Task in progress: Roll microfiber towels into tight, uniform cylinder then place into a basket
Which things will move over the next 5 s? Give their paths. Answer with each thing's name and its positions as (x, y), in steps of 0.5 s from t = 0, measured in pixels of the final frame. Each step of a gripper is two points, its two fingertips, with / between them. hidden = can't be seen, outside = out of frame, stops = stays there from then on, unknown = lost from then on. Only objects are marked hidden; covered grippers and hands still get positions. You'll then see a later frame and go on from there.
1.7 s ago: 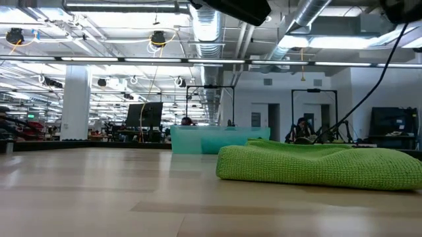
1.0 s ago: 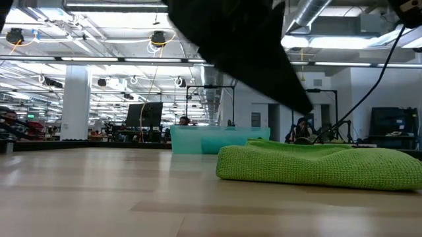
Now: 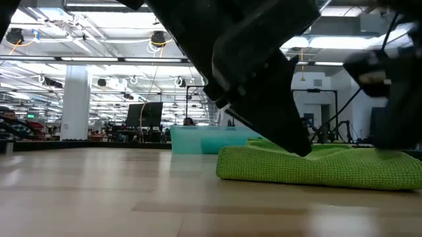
green microfiber towel: (319, 165) (334, 168) (344, 170) (344, 170) (344, 170) (344, 170) (344, 170) (344, 169) (346, 169) (350, 171) (358, 178)
robot's left gripper: (297, 150)/(306, 154) (286, 160)/(297, 162) (285, 175)/(298, 174) (292, 82)/(303, 78) outside (343, 17)/outside (299, 87)/(314, 86) (296, 141)/(310, 154) (283, 174)/(295, 191) (286, 179)/(300, 188) (310, 197)/(312, 197)
robot's right gripper: (377, 148)/(374, 147) outside outside outside outside outside outside outside outside outside outside

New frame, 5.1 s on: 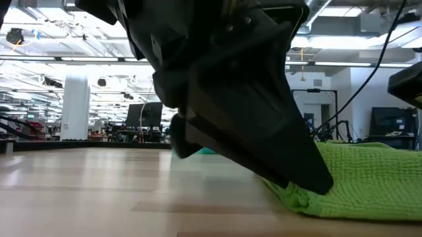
green microfiber towel: (359, 180) (359, 186) (340, 184) (338, 184) (336, 180) (332, 173) stops
robot's left gripper: (310, 203)/(312, 202) (297, 219)/(302, 217) (294, 220)/(299, 218) (294, 219)/(300, 217) (284, 222)/(315, 209) (243, 99)/(254, 73) (374, 52)/(416, 5) (349, 168)/(379, 158) (281, 204)/(303, 201) (272, 214)/(292, 213) (272, 216)/(292, 215)

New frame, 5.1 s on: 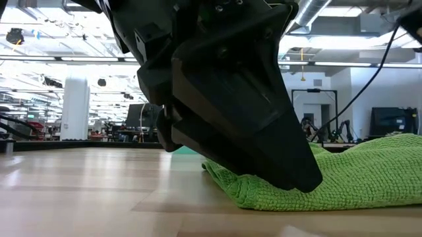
green microfiber towel: (333, 174) (333, 174) (333, 175) (334, 176) (330, 176) (320, 176) (309, 173) (297, 169) (285, 166) (279, 166) (278, 166)
robot's left gripper: (272, 216)/(291, 215) (271, 217)/(291, 216) (271, 217)/(291, 217) (271, 217)/(291, 217) (271, 217)/(291, 217) (271, 217)/(291, 217) (253, 221)/(268, 223) (222, 193)/(226, 197) (226, 111)/(230, 109) (249, 149)/(257, 155) (219, 190)/(225, 200)
robot's right gripper: outside outside outside outside outside outside/(399, 184) outside/(406, 200) (371, 181)/(361, 184) (361, 179)/(353, 182) (348, 177)/(341, 180) (350, 178)/(343, 181)

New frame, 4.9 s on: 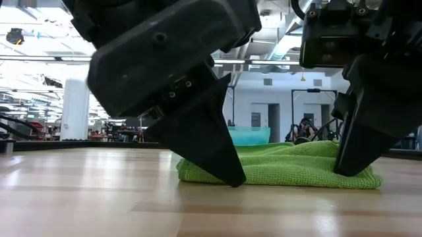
green microfiber towel: (278, 166) (278, 165) (279, 164) (279, 164) (277, 164) (270, 165) (275, 165) (297, 167) (318, 169) stops
robot's left gripper: (222, 186)/(228, 196) (216, 195)/(222, 205) (216, 197)/(221, 207) (217, 197)/(223, 207) (217, 197)/(223, 207) (217, 197)/(223, 207) (219, 195)/(224, 205) (214, 178)/(218, 185) (215, 153)/(216, 158) (236, 136)/(233, 147) (245, 154)/(244, 171)
robot's right gripper: (349, 177)/(342, 180) (359, 166)/(349, 170) outside outside/(384, 104) (388, 198)/(335, 161) (343, 192)/(313, 168) (315, 188)/(313, 186) (392, 194)/(390, 194) outside outside/(419, 184) outside/(419, 182)

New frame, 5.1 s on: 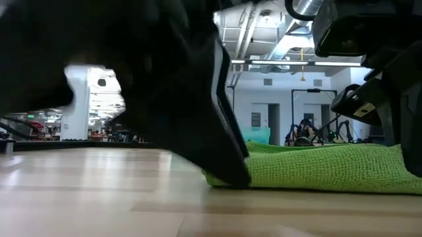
green microfiber towel: (320, 169) (325, 169) (338, 157) (337, 146) (311, 158) (334, 145) (337, 156) (330, 172) (333, 173) (332, 168) (331, 165)
robot's left gripper: (244, 162)/(243, 183) (233, 181)/(237, 197) (241, 178)/(242, 178) (223, 131)/(226, 127) (201, 150)/(204, 147) (211, 127)/(215, 123) (209, 151)/(212, 148) (220, 157)/(225, 153) (207, 162)/(217, 150) (202, 120)/(210, 105) (226, 64)/(233, 45)
robot's right gripper: outside/(417, 182) outside outside outside outside outside outside outside outside outside outside

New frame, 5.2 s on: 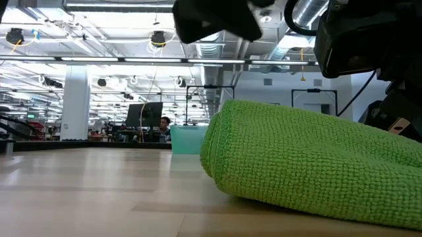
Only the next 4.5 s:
green microfiber towel: (331, 165) (331, 165) (333, 172) (336, 178) (336, 180) (340, 178) (351, 174) (363, 170) stops
robot's left gripper: (254, 39)/(262, 12) (329, 29)/outside (359, 92)/(394, 56) (283, 163)/(293, 164) (268, 213)/(284, 219) (260, 221)/(280, 226) (311, 204)/(350, 198) (316, 197)/(350, 188) (316, 199)/(349, 189) (325, 196)/(359, 187)

